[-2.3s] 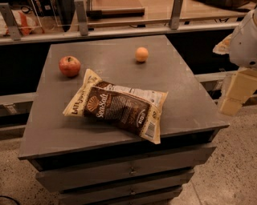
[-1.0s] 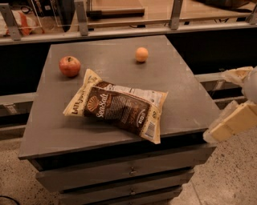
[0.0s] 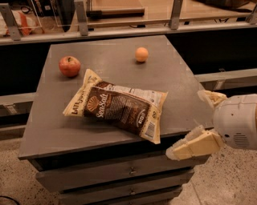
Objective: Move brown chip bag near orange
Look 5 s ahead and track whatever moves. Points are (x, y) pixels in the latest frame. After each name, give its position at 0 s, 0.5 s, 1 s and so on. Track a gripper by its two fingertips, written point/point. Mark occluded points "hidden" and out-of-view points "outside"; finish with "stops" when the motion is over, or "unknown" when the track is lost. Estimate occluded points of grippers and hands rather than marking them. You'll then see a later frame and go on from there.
robot gripper: (168, 155)/(199, 93) (164, 151)/(197, 92) (155, 145)/(189, 90) (146, 141)/(179, 90) (139, 135)/(170, 86) (132, 133)/(163, 85) (129, 126)/(154, 88) (128, 119)/(147, 93) (128, 116)/(142, 98) stops

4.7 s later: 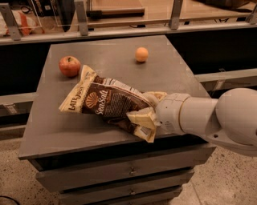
brown chip bag: (114, 102) (114, 102) (114, 102) (114, 102) (114, 102) (114, 102) (114, 102) (114, 102) (114, 102) (125, 76) (144, 47)
robot gripper: (127, 115)/(141, 99) (127, 114)/(141, 99) (128, 114)/(141, 99) (128, 114)/(141, 99) (128, 114)/(141, 99) (128, 114)/(141, 99) (128, 114)/(141, 99) (128, 114)/(141, 99) (128, 114)/(141, 99) (142, 79)/(152, 69) (165, 48)/(173, 38)

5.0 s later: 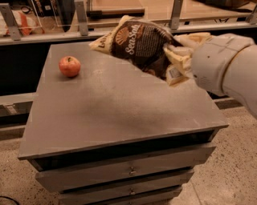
brown chip bag: (144, 47) (187, 45) (226, 48) (221, 46) (198, 43) (186, 39) (183, 39) (182, 42) (177, 46) (174, 50) (170, 52)
robot gripper: (165, 48)/(173, 38) (208, 47)/(217, 37) (250, 54)/(255, 43) (243, 51)/(254, 40) (218, 43)/(228, 34) (204, 38)/(212, 29) (200, 37)/(206, 29) (196, 40)/(202, 33) (191, 44)/(198, 38) (188, 48)/(195, 42) (185, 50)/(191, 44)

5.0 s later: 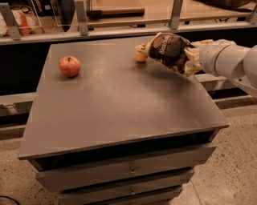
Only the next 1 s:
brown chip bag: (170, 52) (170, 57) (173, 64)
robot gripper: (185, 50)/(191, 44) (182, 54)/(191, 46) (176, 60)/(195, 44)

